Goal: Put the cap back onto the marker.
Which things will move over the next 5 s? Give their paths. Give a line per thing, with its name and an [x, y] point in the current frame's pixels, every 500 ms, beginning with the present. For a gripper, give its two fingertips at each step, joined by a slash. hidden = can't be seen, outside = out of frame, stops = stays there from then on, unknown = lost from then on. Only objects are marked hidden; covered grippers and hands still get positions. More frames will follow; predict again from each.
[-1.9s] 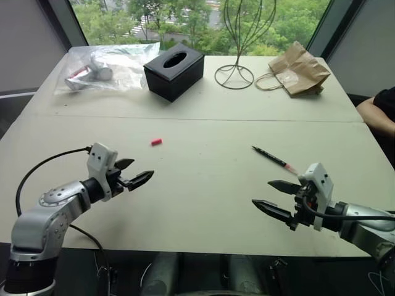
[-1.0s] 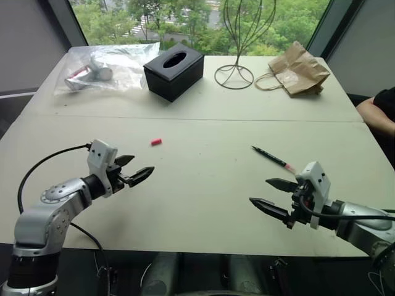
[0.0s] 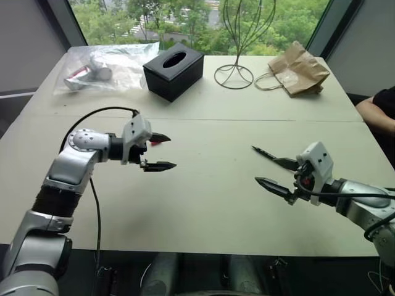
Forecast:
black marker: [275, 160] [275, 160] [275, 160] [272, 161] [268, 156] [253, 153] [243, 155] [243, 157] [243, 157] [243, 157] [253, 154]
red marker cap: [157, 142] hidden hidden hidden [152, 142] [153, 142] [155, 142] [156, 142] [157, 141] [159, 142] [178, 140]
left gripper: [171, 140]/[177, 165] [180, 142]/[185, 167] [188, 144]/[194, 170] [188, 147]/[194, 171] [168, 137]/[178, 158] [144, 132]/[157, 150] [142, 132]/[154, 149] [150, 134]/[161, 151] [155, 138]/[162, 149] [158, 140]/[161, 146] [176, 138]/[179, 142]
right gripper: [272, 160]/[255, 178] [269, 154]/[253, 170] [266, 147]/[252, 162] [261, 152]/[255, 159] [257, 149]/[254, 153] [239, 147]/[237, 152] [227, 148]/[225, 153] [226, 150]/[224, 155] [226, 149]/[224, 155] [226, 149]/[224, 154] [236, 147]/[234, 152]

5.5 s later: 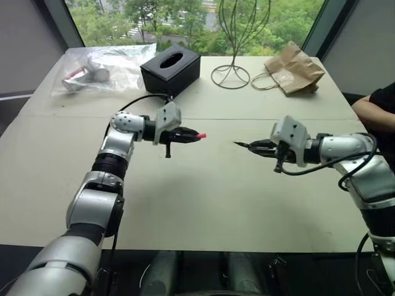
black marker: [265, 150] [258, 153] [254, 154] [251, 154] [251, 155] [250, 155] [250, 154] [250, 154] [249, 156] [247, 155] [244, 154]
red marker cap: [201, 136] [207, 141] [210, 145] [213, 148] stops
left gripper: [199, 134]/[201, 139] [206, 138]/[207, 144] [209, 142]/[210, 148] [211, 146]/[212, 151] [211, 146]/[212, 152] [212, 146]/[213, 151] [214, 145]/[215, 151] [216, 145]/[217, 150] [217, 147]/[218, 153] [216, 147]/[216, 152] [215, 146]/[214, 152]
right gripper: [249, 144]/[248, 149] [243, 147]/[242, 152] [239, 148]/[237, 153] [235, 149]/[234, 154] [235, 149]/[233, 154] [234, 149]/[233, 154] [234, 149]/[233, 154] [234, 149]/[233, 154] [234, 150]/[233, 156] [231, 150]/[230, 155] [228, 149]/[226, 154]

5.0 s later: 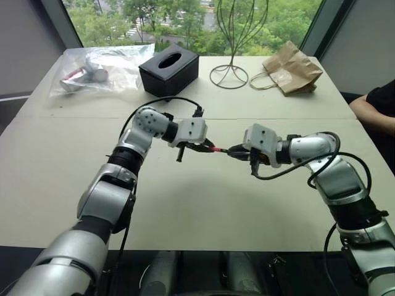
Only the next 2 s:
black marker: [244, 154] [243, 153] [265, 153] [273, 155] [278, 158]
red marker cap: [215, 149] hidden [248, 145] [260, 139] [266, 140]
left gripper: [215, 146]/[214, 152] [224, 148]/[221, 165] [206, 117]/[209, 141] [180, 121]/[197, 134] [156, 131]/[177, 139]
right gripper: [228, 149]/[226, 154] [225, 147]/[224, 152] [254, 148]/[251, 153] [270, 147]/[265, 150] [281, 142]/[264, 149]

